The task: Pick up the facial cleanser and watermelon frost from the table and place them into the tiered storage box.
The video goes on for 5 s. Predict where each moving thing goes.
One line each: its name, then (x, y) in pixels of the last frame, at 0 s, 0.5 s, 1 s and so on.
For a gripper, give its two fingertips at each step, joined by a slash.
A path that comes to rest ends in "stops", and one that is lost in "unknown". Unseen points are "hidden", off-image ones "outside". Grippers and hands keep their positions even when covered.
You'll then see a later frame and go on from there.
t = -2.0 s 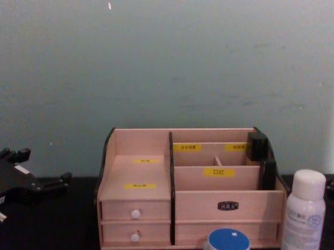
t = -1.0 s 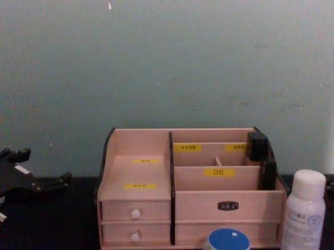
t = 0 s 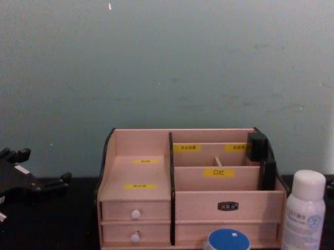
white spray bottle: (304, 220) (304, 220) (304, 220) (304, 220) (304, 220) (304, 220) (304, 220) (304, 220) (304, 220) (305, 220) (288, 184)
robot's right gripper: (326, 179)/outside outside outside outside (315, 249)/outside (295, 239)/(324, 214) (285, 231)/(315, 207) (283, 228)/(313, 205) (286, 225)/(309, 207) (289, 223)/(307, 209) (300, 195)/(318, 183)

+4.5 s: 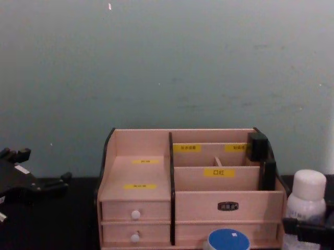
white spray bottle: (305, 220) (288, 184) (272, 148) (254, 118) (227, 113) (214, 111) (209, 113) (207, 117) (205, 123) (205, 133) (206, 142)
robot's right gripper: (289, 223)/(307, 209) (300, 195)/(318, 183) (275, 134)/(294, 125) (235, 111)/(254, 104) (208, 106)/(226, 100) (200, 107)/(219, 101) (196, 110)/(215, 104) (194, 113)/(212, 108) (192, 120)/(210, 114) (192, 131)/(210, 124) (194, 140)/(212, 132)

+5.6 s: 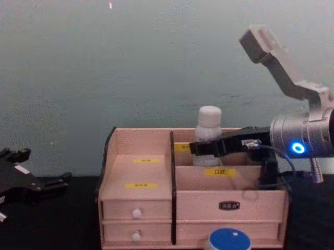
robot's right gripper: (195, 148)/(213, 140) (195, 148)/(214, 140) (190, 150)/(220, 137) (190, 150)/(220, 136) (205, 150)/(235, 135) (235, 193)/(258, 169) (239, 237)/(258, 204) outside/(251, 219) outside/(245, 223) outside/(237, 224) outside/(236, 225)

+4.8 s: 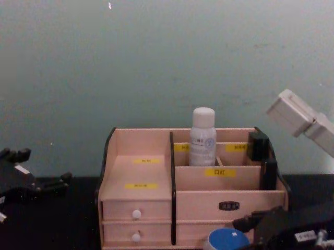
clear jar with blue lid: (228, 249) (228, 249) (228, 249) (230, 245) (222, 214) (196, 177) (167, 157) (151, 155) (143, 160) (141, 164) (141, 166)
robot's right gripper: outside/(236, 226) outside/(236, 226) outside/(233, 230) (222, 249)/(236, 225) (216, 212)/(230, 190) (185, 168)/(203, 152) (154, 145)/(173, 132) (134, 143)/(154, 132) (131, 153)/(151, 141) (132, 153)/(151, 141) (128, 155)/(156, 139)

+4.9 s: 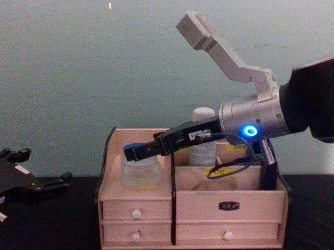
robot's right gripper: (128, 155)/(155, 139) (129, 153)/(156, 137) (139, 123)/(167, 110) (185, 123)/(213, 110) (240, 118)/(273, 106) (274, 111)/(312, 102) (283, 134)/(324, 126) (285, 145)/(327, 138) stops

